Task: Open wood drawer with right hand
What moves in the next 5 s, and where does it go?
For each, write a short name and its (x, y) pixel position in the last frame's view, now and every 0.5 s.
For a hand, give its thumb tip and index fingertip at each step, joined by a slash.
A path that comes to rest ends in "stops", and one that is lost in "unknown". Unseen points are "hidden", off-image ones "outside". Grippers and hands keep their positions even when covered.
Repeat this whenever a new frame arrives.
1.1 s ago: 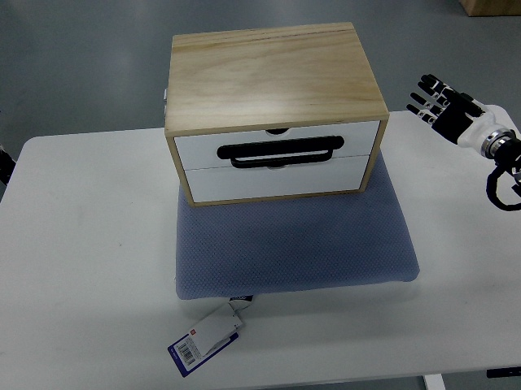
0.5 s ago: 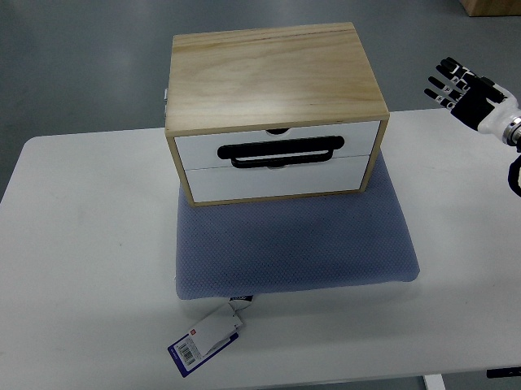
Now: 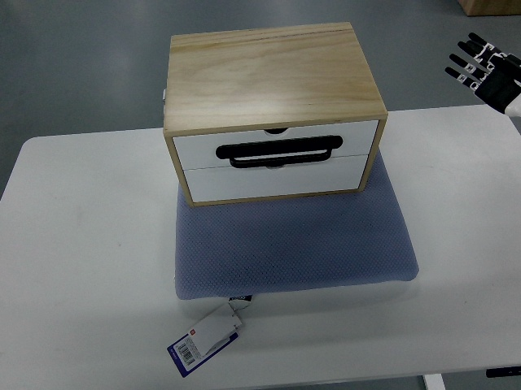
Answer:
black and white robot hand: (492, 58)/(471, 35) (442, 61)/(426, 34) (386, 104)/(361, 58) (342, 158)/(303, 104) (309, 201)/(259, 154) (312, 201)/(272, 154) (321, 201)/(287, 155) (318, 202)/(284, 156) (322, 203)/(290, 157) (324, 207)/(291, 161) (326, 218)/(289, 171)

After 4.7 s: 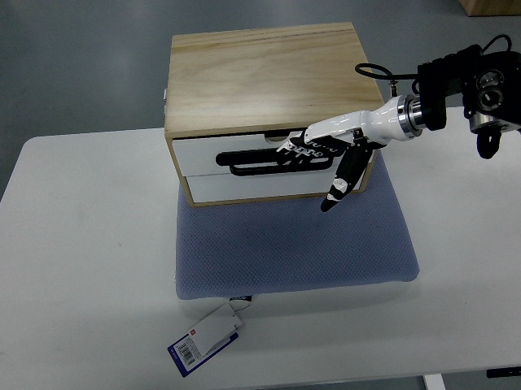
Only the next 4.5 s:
white-fronted wooden drawer with black handle: (277, 150) (277, 157) (278, 160) stops
black and white robot hand: (323, 210)/(290, 164) (327, 224)/(288, 176) (329, 232)/(288, 183) (330, 238)/(288, 189) (332, 241)/(289, 192) (336, 224)/(300, 177) (361, 134)/(336, 102) (425, 33)/(413, 24) (455, 19)/(452, 21) (454, 38)/(453, 41)

